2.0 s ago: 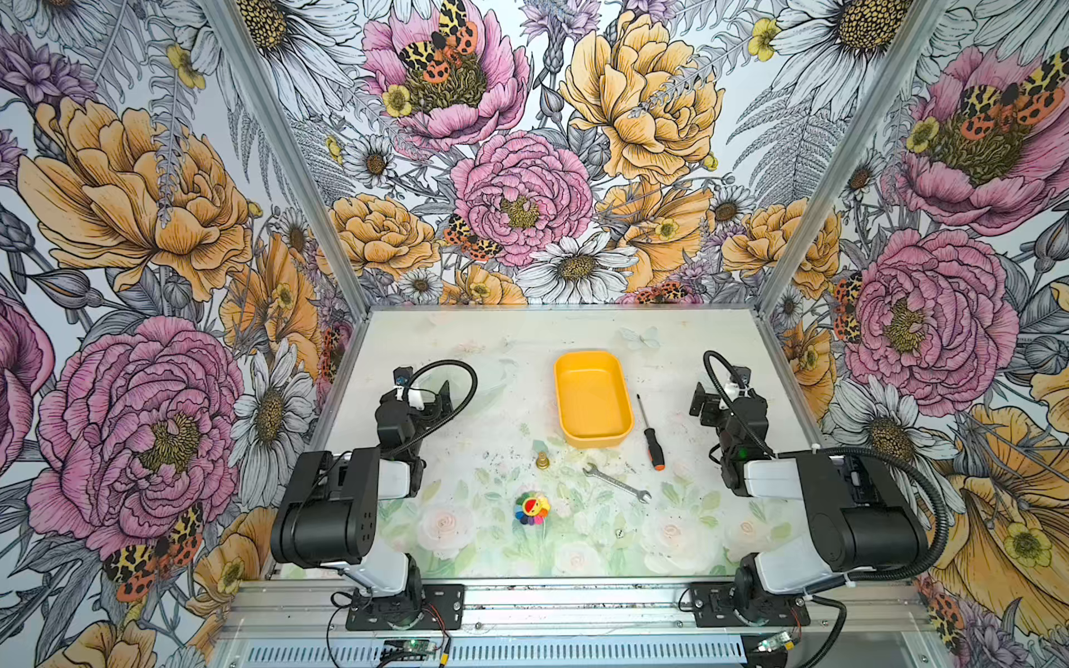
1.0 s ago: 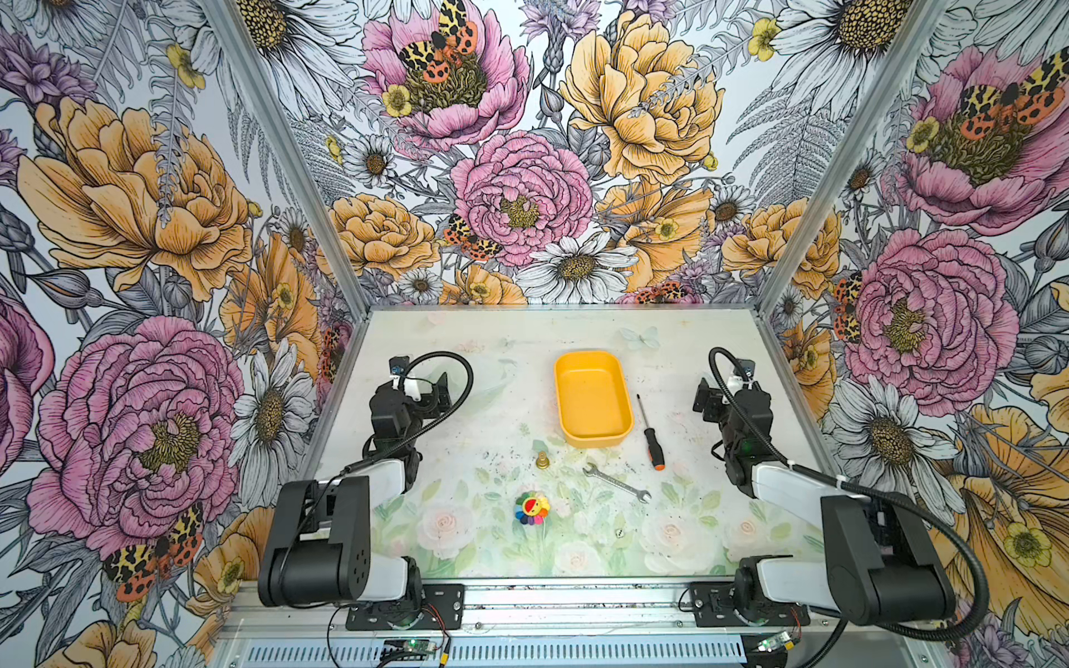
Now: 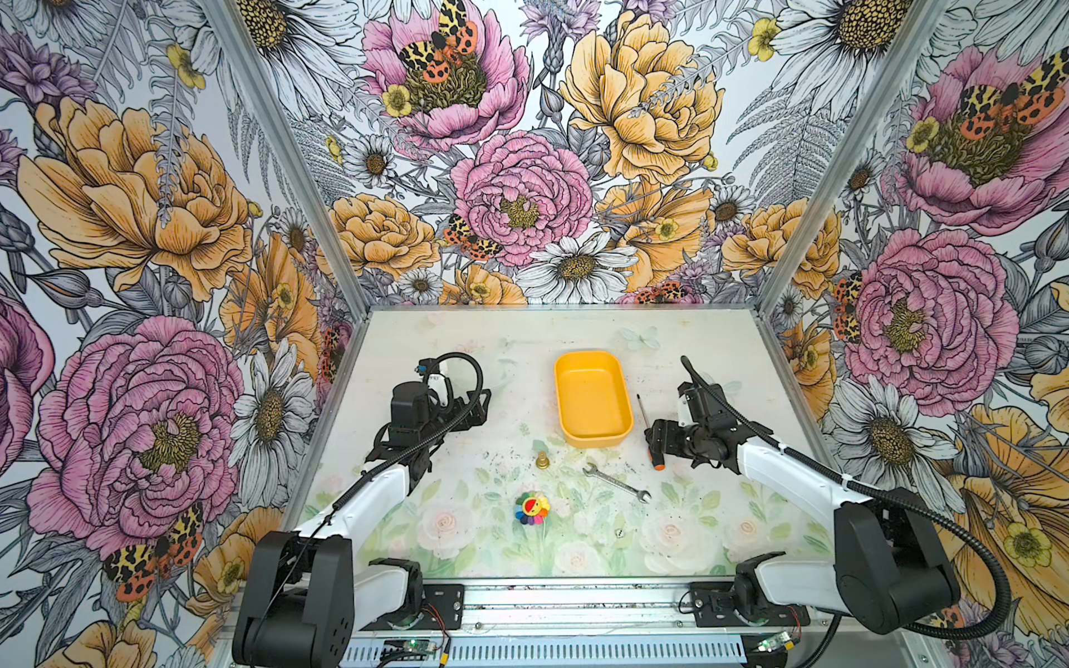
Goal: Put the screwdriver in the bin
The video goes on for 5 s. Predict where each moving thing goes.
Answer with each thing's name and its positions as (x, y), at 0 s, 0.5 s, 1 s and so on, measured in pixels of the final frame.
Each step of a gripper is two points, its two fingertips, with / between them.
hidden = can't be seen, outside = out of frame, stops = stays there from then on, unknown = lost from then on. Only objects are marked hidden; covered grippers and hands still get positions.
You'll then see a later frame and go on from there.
black and orange screwdriver: (651, 438) (651, 438) (651, 436) (660, 422) (672, 380) (639, 353) (612, 386) (603, 397) (600, 399) hidden hidden
left gripper: (459, 386)/(491, 391) (463, 389)/(491, 397) (463, 390)/(491, 399) (463, 391)/(492, 400) (465, 393)/(493, 401) (467, 395)/(495, 403) (468, 396)/(497, 405) stops
right gripper: (645, 436)/(663, 423) (643, 453)/(650, 433) (647, 449)/(652, 435) (658, 434)/(662, 423) (666, 394)/(674, 385) (632, 370)/(642, 363) (605, 402)/(616, 396) (595, 414)/(608, 409) (591, 419)/(604, 414) stops

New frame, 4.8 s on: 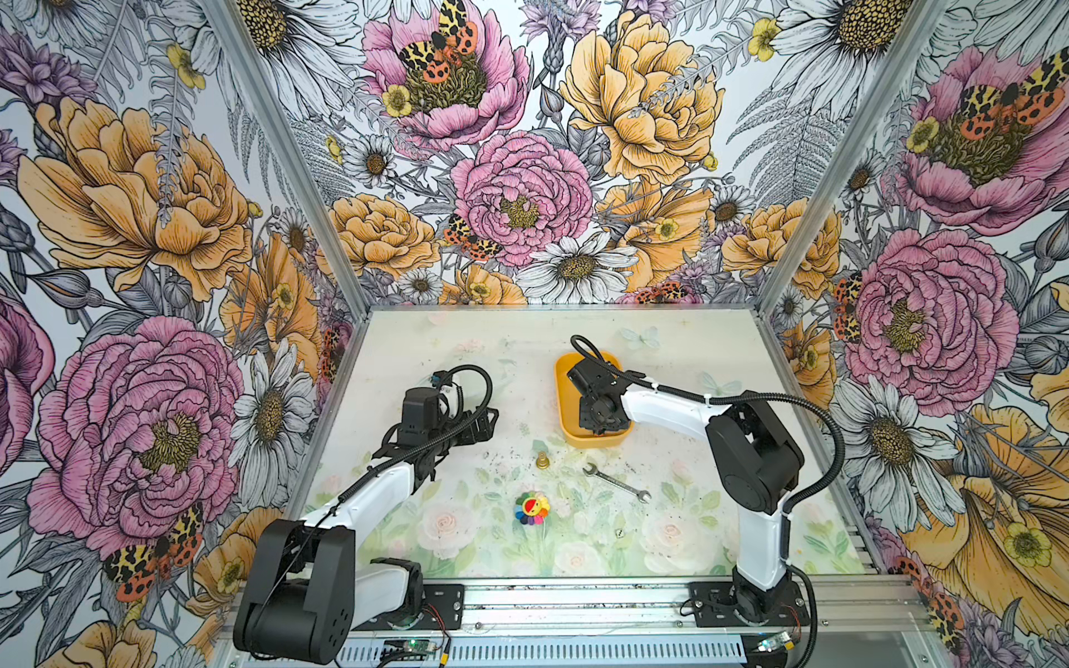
left gripper: (469, 399)/(499, 411) (469, 399)/(499, 411) (459, 390)/(490, 397) (433, 379)/(471, 381) (417, 381)/(459, 381) (413, 387)/(454, 387) (409, 382)/(450, 381) stops
right gripper: (588, 423)/(603, 417) (583, 424)/(606, 416) (622, 392)/(646, 382) (680, 384)/(712, 379) (709, 391)/(748, 391) (704, 393)/(743, 393) (699, 387)/(738, 387) stops

